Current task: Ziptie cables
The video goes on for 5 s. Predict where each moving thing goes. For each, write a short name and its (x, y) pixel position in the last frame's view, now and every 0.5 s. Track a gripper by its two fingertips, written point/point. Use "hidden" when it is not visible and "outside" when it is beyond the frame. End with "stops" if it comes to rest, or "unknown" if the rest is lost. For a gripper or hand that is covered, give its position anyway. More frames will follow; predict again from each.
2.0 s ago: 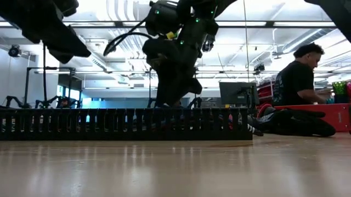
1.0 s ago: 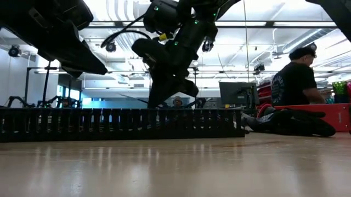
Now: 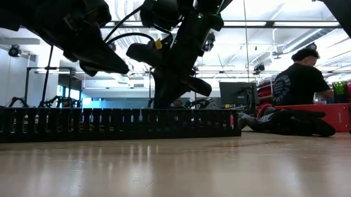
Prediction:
black zip tie: hidden hidden (155, 107) hidden hidden (166, 105) (168, 104) (168, 101) (166, 101) (163, 101) (161, 101)
black zip tie: (48, 71) (53, 71) (48, 71) (50, 71) (53, 71) (57, 71) stops
left gripper: (128, 70)/(126, 73) (129, 72)/(126, 76) (133, 83)/(130, 86) (137, 105)/(134, 107) (139, 115)/(135, 117) (136, 115)/(132, 118) stops
right gripper: (154, 113)/(157, 114) (157, 112)/(161, 113) (151, 110)/(155, 112) (154, 113)/(158, 115) (155, 113)/(159, 114) (152, 106)/(158, 107) (148, 91)/(159, 96) (158, 91)/(167, 95) (158, 96)/(166, 99) (157, 99)/(163, 101) (157, 99)/(161, 102)

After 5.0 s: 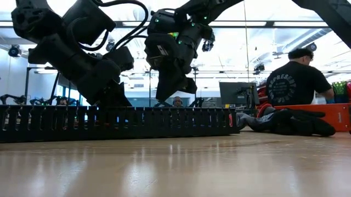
black zip tie: (58, 71) (58, 71) (59, 71) (60, 70) (61, 68) (61, 69) (62, 71) (63, 71) stops
right gripper: (157, 99)/(161, 102) (155, 106)/(159, 108) (158, 111)/(162, 112) (161, 110)/(164, 111) (162, 109)/(165, 110) (166, 109)/(169, 110) (169, 109)/(173, 110) (171, 110)/(175, 110) (168, 110)/(172, 110) (166, 110)/(170, 110) (164, 109)/(168, 109)

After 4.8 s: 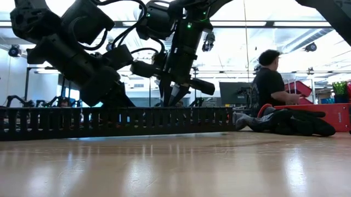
black zip tie: hidden hidden hidden hidden (190, 97) (192, 99) (190, 99) hidden (186, 100) stops
right gripper: (165, 111)/(168, 111) (164, 107)/(168, 107) (166, 105)/(170, 105) (172, 103)/(176, 103) (177, 104)/(180, 104) (176, 108)/(180, 108) (172, 109)/(177, 109) (168, 110)/(175, 110) (170, 102)/(182, 103) (180, 91)/(193, 92) (181, 95)/(186, 96)

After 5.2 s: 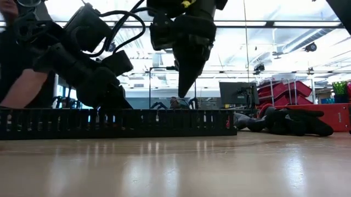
black slotted cable duct: (117, 123) (117, 123) (117, 123) (117, 123) (117, 123) (117, 123) (118, 123) (123, 123) (126, 124) stops
black zip tie: (72, 72) (72, 72) (72, 72) (72, 72) (72, 72) (72, 72) (72, 72) (71, 71) (71, 71) (67, 71) (56, 70)
left gripper: (138, 115)/(134, 118) (138, 115)/(134, 118) (138, 115)/(134, 118) (138, 115)/(134, 118) (138, 115)/(134, 118) (138, 115)/(134, 118) (139, 113)/(135, 115) (143, 101)/(140, 104) (132, 79)/(128, 83) (67, 49)/(56, 58) (45, 29)/(38, 32)
right gripper: (180, 97)/(183, 98) (177, 107)/(180, 108) (175, 110)/(179, 111) (174, 112)/(178, 112) (174, 112)/(178, 113) (174, 109)/(177, 110) (171, 98)/(174, 99) (161, 88)/(165, 89) (152, 78)/(155, 80) (139, 67)/(142, 69) (123, 62)/(126, 65)

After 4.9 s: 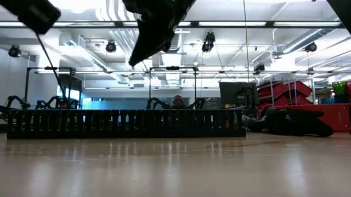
black slotted cable duct: (126, 124) (126, 124) (126, 124) (126, 124) (126, 124) (126, 124) (126, 124) (126, 124) (116, 124) stops
black zip tie: (54, 71) (61, 68) (67, 61) (64, 60) (69, 60) (79, 61) (90, 77) (103, 90) (111, 91) (111, 91) (111, 95)
left gripper: (45, 31)/(38, 33) (47, 22)/(37, 27) (52, 32)/(37, 40) (66, 58)/(58, 64) (77, 73)/(74, 77) (84, 77)/(81, 80) (92, 92)/(89, 95) (98, 107)/(95, 110) (97, 112)/(93, 115) stops
right gripper: (129, 63)/(132, 66) (98, 58)/(104, 63) (74, 55)/(82, 64) (71, 73)/(79, 80) (71, 79)/(79, 84) (84, 65)/(88, 69) (87, 60)/(91, 64) (88, 60)/(92, 65) (88, 60)/(92, 65) (71, 94)/(76, 98) (64, 108)/(69, 112)

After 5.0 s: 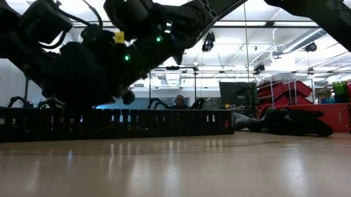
left gripper: (95, 112)/(92, 115) (95, 112)/(92, 115) (88, 113)/(84, 116) (86, 114)/(83, 116) (91, 113)/(87, 116) (91, 113)/(87, 115) (87, 113)/(83, 115) (87, 113)/(83, 115) (90, 113)/(86, 115) (89, 113)/(85, 115) (86, 113)/(82, 115)
right gripper: (64, 108)/(69, 112) (71, 113)/(76, 117) (65, 96)/(69, 100) (62, 98)/(66, 102) (67, 109)/(71, 112) (68, 106)/(72, 110) (64, 96)/(68, 100) (65, 100)/(69, 104) (70, 109)/(74, 113) stops

